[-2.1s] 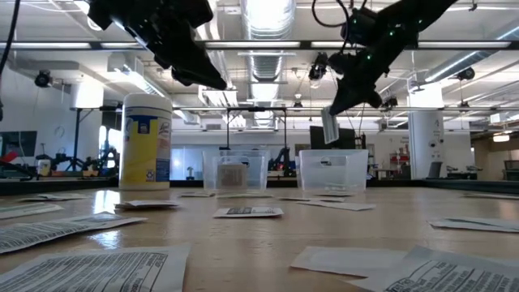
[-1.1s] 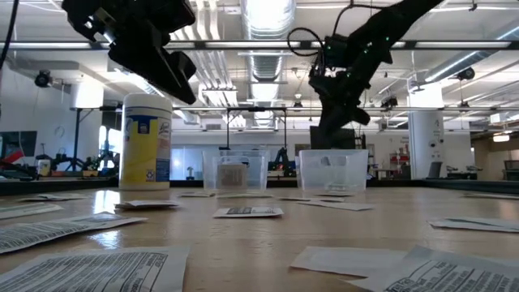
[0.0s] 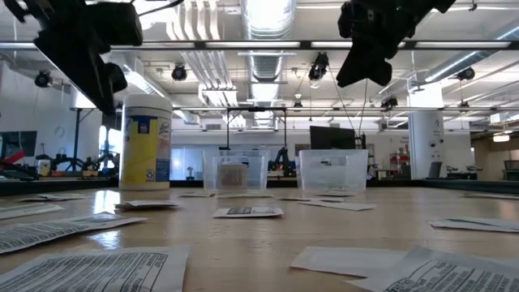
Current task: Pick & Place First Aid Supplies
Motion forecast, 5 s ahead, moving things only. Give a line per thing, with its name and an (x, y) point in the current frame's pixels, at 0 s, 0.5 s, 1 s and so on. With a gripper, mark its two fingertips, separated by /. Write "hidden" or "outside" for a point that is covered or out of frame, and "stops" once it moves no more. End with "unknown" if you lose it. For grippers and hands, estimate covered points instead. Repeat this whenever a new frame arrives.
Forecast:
robot's left gripper: (109, 111)/(98, 99) (106, 118)/(96, 118) (163, 147)/(153, 159) (177, 179)/(168, 193) (182, 187)/(172, 201) (174, 211)/(167, 220) (176, 221)/(174, 223) (186, 199)/(186, 199) (193, 149)/(193, 149) (197, 139)/(196, 140) (190, 162)/(186, 165)

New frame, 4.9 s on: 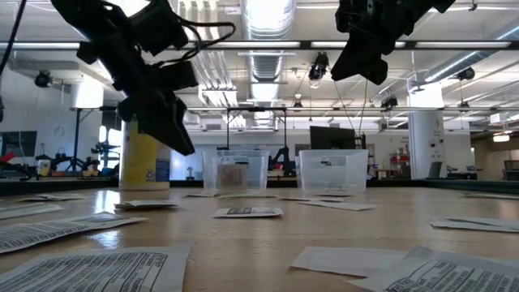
small white packet: (203, 195) (203, 195) (207, 177) (211, 160) (218, 140) (240, 109) (236, 146) (234, 168) hidden hidden hidden
robot's left gripper: (192, 153)/(188, 156) (188, 187)/(185, 191) (175, 222)/(172, 225) (187, 208)/(187, 208) (216, 126)/(216, 126) (229, 116)/(229, 116) (229, 133)/(229, 133) (228, 132)/(235, 133) (219, 100)/(224, 100) (197, 103)/(199, 101) (182, 119)/(182, 116)
robot's right gripper: (333, 76)/(333, 79) (333, 76)/(333, 79) (333, 76)/(333, 79) (334, 74)/(334, 77) (335, 71)/(336, 75) (338, 66)/(338, 70) (338, 65)/(338, 69) (338, 58)/(338, 62) (321, 42)/(320, 48) (309, 79)/(309, 83) (374, 102)/(373, 104)

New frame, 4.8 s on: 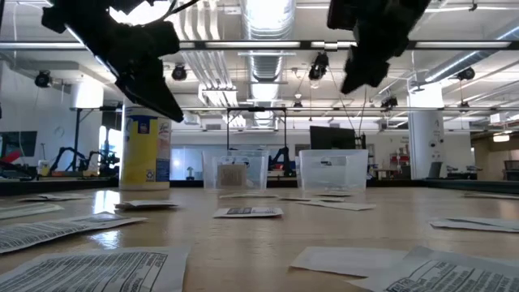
long white bandage packet: (494, 195) (494, 195) (494, 195) (494, 195) (494, 195) (494, 195) (494, 195) (456, 174) (414, 148) (345, 98) (319, 84)
robot's right gripper: (348, 90)/(347, 94) (409, 134)/(410, 134) (440, 162)/(445, 160) (461, 179)/(469, 175) (466, 193)/(475, 189) (470, 202)/(475, 200) (472, 201)/(472, 201) (442, 182)/(443, 182) (388, 144)/(388, 144) (326, 88)/(326, 88) (308, 75)/(308, 75)

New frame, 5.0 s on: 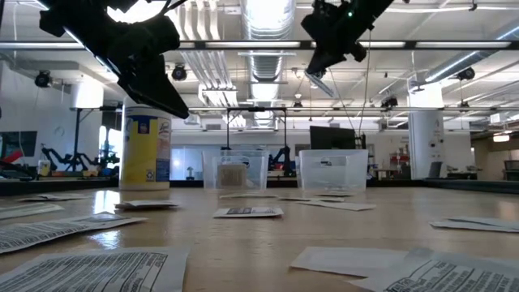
long white bandage packet: (319, 84) (330, 114) (337, 142) (333, 158) (327, 168) (330, 179) (331, 183) stops
robot's left gripper: (186, 115)/(187, 112) (186, 115)/(187, 112) (186, 115)/(187, 112) (186, 115)/(186, 112) (186, 116)/(185, 113) (185, 116)/(185, 113) (175, 119)/(175, 115) (130, 138)/(127, 134) (49, 151)/(47, 147) outside outside
robot's right gripper: (308, 75)/(308, 75) (325, 109)/(325, 109) (328, 130)/(328, 130) (320, 146)/(320, 146) (317, 150)/(317, 150) (316, 141)/(322, 140) (321, 124)/(328, 124) (327, 108)/(332, 110) (327, 113)/(331, 114) stops

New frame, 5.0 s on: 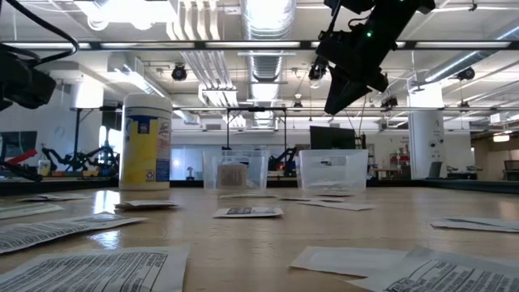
white wipe packet: hidden hidden hidden hidden hidden hidden (29, 165) (121, 135) (193, 116) (222, 127) (237, 141)
robot's left gripper: outside outside outside outside outside outside (35, 166)/(33, 167) (141, 127)/(141, 128) (211, 104)/(212, 105) (233, 108)/(235, 109) (242, 136)/(244, 136)
robot's right gripper: (327, 113)/(331, 114) (323, 110)/(327, 112) stops

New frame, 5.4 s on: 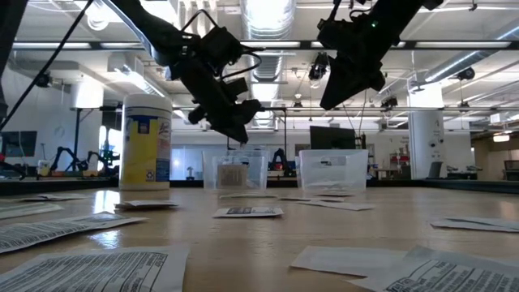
robot's left gripper: (242, 139)/(246, 139) (238, 137)/(248, 138) (223, 111)/(231, 112) (211, 102)/(216, 100) (201, 107)/(205, 104) (201, 107)/(206, 104) (200, 107)/(205, 104) (187, 113)/(190, 108) (182, 115)/(183, 111) stops
robot's right gripper: (323, 108)/(325, 109) (324, 108)/(326, 109) (326, 104)/(328, 106) (353, 93)/(352, 96) (448, 101)/(445, 106) (447, 94)/(445, 105) (440, 75)/(423, 93) (478, 163)/(451, 166) (488, 216)/(458, 210) (501, 232)/(471, 224) (482, 223)/(468, 219)

